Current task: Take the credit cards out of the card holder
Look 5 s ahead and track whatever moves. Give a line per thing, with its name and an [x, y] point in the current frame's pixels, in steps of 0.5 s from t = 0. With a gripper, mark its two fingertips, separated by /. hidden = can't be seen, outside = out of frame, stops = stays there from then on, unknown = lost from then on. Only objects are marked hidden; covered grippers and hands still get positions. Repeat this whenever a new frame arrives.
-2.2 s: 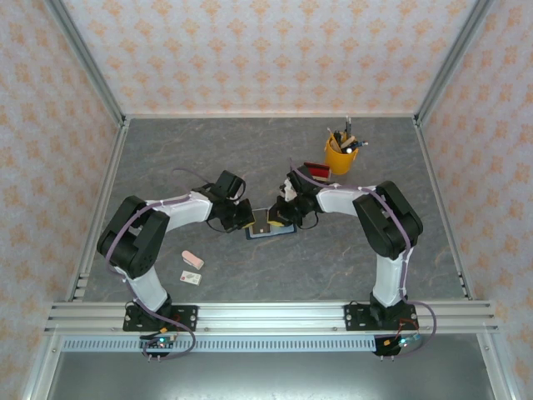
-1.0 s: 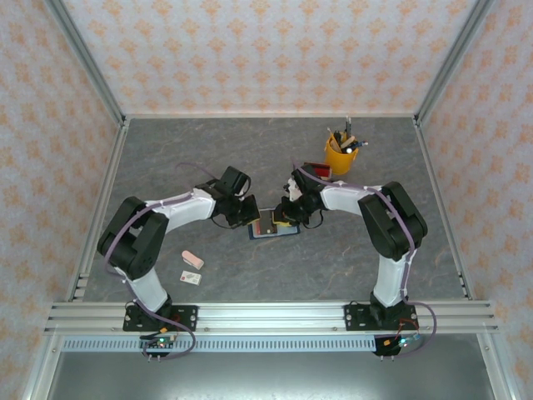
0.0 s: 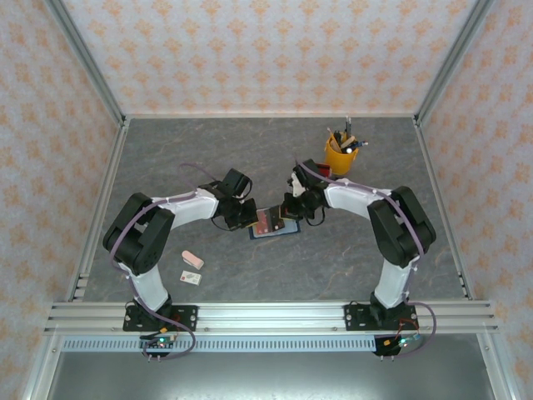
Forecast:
black credit card: [277, 218] [286, 193] [299, 192] [311, 191] [313, 192] [313, 192] [312, 193] [312, 193] hidden hidden hidden
robot's left gripper: [254, 222]/[255, 222] [240, 221]/[248, 218] [204, 209]/[228, 197] [194, 213]/[222, 201] [193, 215]/[221, 203] [193, 215]/[221, 203] [195, 222]/[222, 210] [196, 226]/[222, 213] [199, 225]/[225, 211] [203, 225]/[228, 211] [226, 221]/[240, 213]
robot's right gripper: [282, 216]/[282, 216] [292, 192]/[292, 192] [314, 164]/[314, 164] [316, 183]/[316, 183] [314, 185]/[314, 185] [307, 183]/[309, 180] [306, 182]/[311, 177] [287, 194]/[300, 191] [262, 218]/[275, 218] [262, 223]/[274, 221] [267, 221]/[272, 220]

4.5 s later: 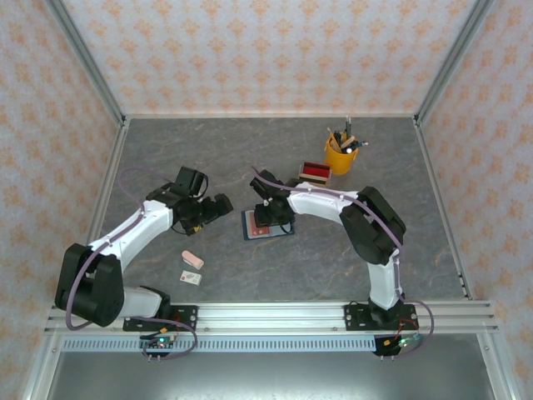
robot's left gripper: [203, 225]/[228, 211] [225, 221]/[239, 213] [248, 226]/[254, 223] [252, 225]/[258, 221] [252, 225]/[259, 221] [248, 225]/[255, 222] [250, 226]/[256, 224] [252, 227]/[257, 224] [254, 222]/[259, 220] [258, 222]/[262, 220] [264, 218]/[267, 215]

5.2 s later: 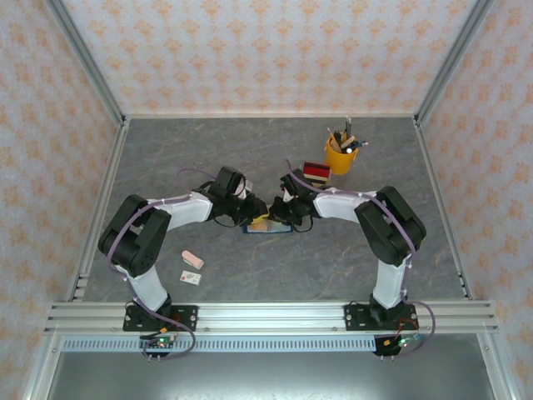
red credit card: [266, 216] [267, 216] [267, 216] [277, 217] [278, 217] [278, 217] [278, 217] [277, 217] [276, 217] [272, 218] [271, 218]
robot's left gripper: [265, 217]/[269, 215] [264, 216]/[267, 213] [268, 217]/[274, 213] [273, 214]/[280, 210] [260, 213]/[265, 210] [264, 218]/[268, 215] [266, 219]/[270, 216] [266, 219]/[270, 216] [260, 218]/[264, 215] [251, 216]/[256, 213] [261, 217]/[265, 215]
robot's right gripper: [269, 218]/[272, 220] [270, 217]/[275, 219] [283, 199]/[294, 202] [295, 194]/[309, 198] [282, 207]/[286, 208] [279, 208]/[282, 209] [280, 211]/[284, 212] [279, 211]/[282, 212] [278, 210]/[281, 212] [281, 214]/[285, 215] [278, 220]/[282, 221]

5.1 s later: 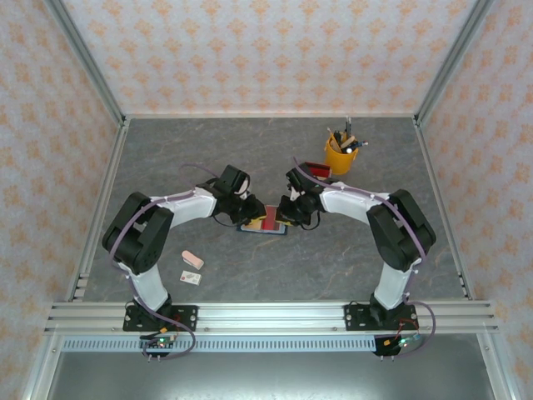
red credit card: [271, 218] [271, 218] [271, 218] [271, 217] [272, 217] [269, 215] [258, 210] [253, 194] [255, 187] [257, 180] [289, 169]
robot's left gripper: [261, 218]/[265, 216] [261, 220]/[265, 218] [262, 221]/[267, 218] [265, 219]/[268, 217] [267, 216]/[268, 215] [265, 214]/[266, 214] [252, 212]/[252, 212] [247, 191]/[247, 191] [248, 179]/[248, 179] [240, 188]/[246, 182] [203, 207]/[228, 195]
robot's right gripper: [278, 220]/[282, 221] [280, 223]/[282, 224] [280, 224]/[282, 224] [280, 224]/[282, 224] [280, 224]/[282, 224] [280, 223]/[282, 224] [279, 222]/[282, 223] [261, 192]/[273, 198] [256, 167]/[261, 174] [261, 174]/[261, 174] [310, 143]/[310, 143]

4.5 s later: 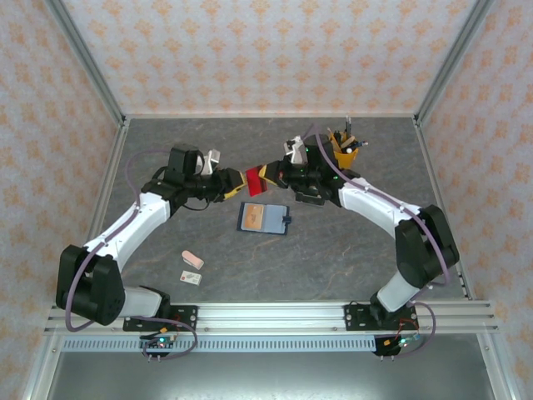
red credit card: [257, 180] [289, 169] [321, 158] [317, 167] [316, 173] hidden hidden [316, 173] stops
robot's left gripper: [240, 188]/[245, 182] [203, 207]/[228, 195] [197, 210]/[224, 199] [199, 211]/[226, 200] [201, 211]/[228, 200] [202, 210]/[229, 199] [205, 215]/[231, 204] [223, 219]/[244, 211] [240, 212]/[247, 209] [244, 215]/[248, 213] [244, 215]/[246, 214]
robot's right gripper: [261, 174]/[262, 174] [310, 143]/[310, 143] [319, 153]/[319, 153] [317, 161]/[317, 160] [315, 163]/[317, 157] [303, 163]/[308, 157] [279, 198]/[288, 198] [264, 206]/[270, 209] [261, 207]/[266, 211] [260, 214]/[265, 217] [261, 216]/[263, 217]

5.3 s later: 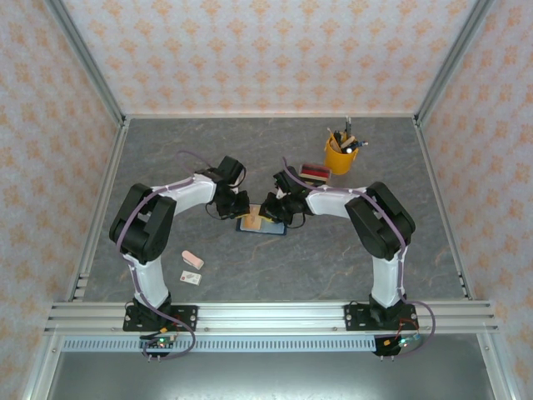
gold credit card: [252, 217] [254, 218] [256, 219] [256, 219] [256, 219] [256, 219] [256, 219] [256, 219] [255, 218] [256, 218] [265, 217]

